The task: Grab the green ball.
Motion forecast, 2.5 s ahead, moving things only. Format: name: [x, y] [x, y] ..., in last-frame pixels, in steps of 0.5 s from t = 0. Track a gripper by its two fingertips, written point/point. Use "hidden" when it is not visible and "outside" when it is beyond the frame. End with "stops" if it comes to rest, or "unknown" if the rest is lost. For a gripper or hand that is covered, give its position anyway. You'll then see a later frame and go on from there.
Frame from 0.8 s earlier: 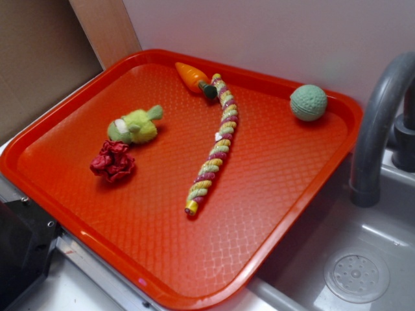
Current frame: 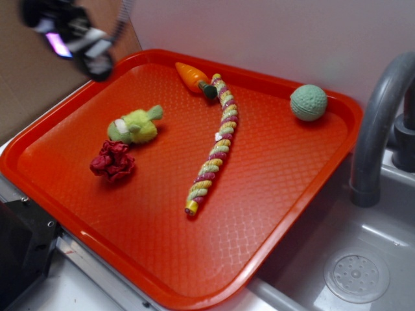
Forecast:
green dimpled ball: [309, 102] [309, 102] [309, 102] [309, 102] [309, 102] [291, 104]
robot's right gripper: [89, 53]/[116, 68] [225, 71]/[249, 96] [266, 74]/[293, 99] [280, 86]/[312, 103] [297, 91]/[316, 98] [270, 88]/[281, 93]

